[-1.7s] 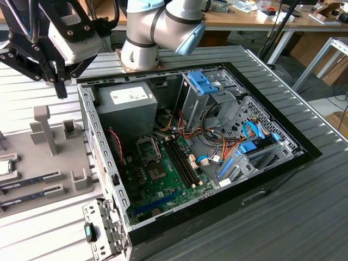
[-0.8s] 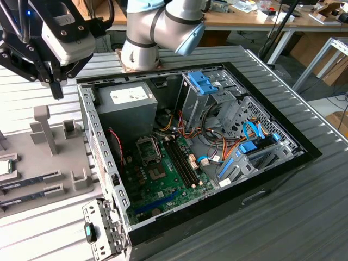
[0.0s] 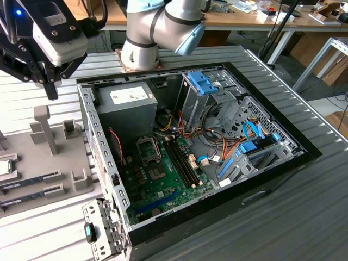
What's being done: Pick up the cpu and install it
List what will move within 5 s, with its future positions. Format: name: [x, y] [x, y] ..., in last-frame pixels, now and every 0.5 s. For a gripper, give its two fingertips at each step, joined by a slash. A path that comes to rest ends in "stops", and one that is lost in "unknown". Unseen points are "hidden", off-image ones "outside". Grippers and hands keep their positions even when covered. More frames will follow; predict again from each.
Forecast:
gripper: [53, 95]/[53, 95] [51, 95]/[51, 95] [48, 95]/[48, 95] [46, 96]/[46, 96] [44, 96]/[44, 96] [41, 96]/[41, 96] [39, 97]/[38, 97] [33, 97]/[32, 97] [28, 98]/[28, 98] [26, 98]/[26, 98] [24, 99]/[23, 99]

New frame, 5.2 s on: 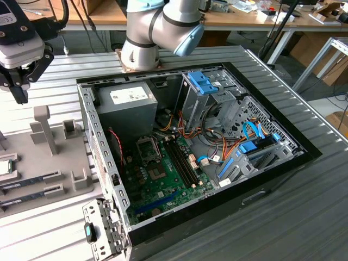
gripper: [23, 99]/[23, 99] [20, 99]/[20, 99] [17, 99]/[17, 99] [15, 100]/[15, 100] [12, 100]/[12, 100] [9, 100]/[9, 100] [6, 101]/[5, 101] [3, 101]/[3, 101] [0, 102]/outside outside outside

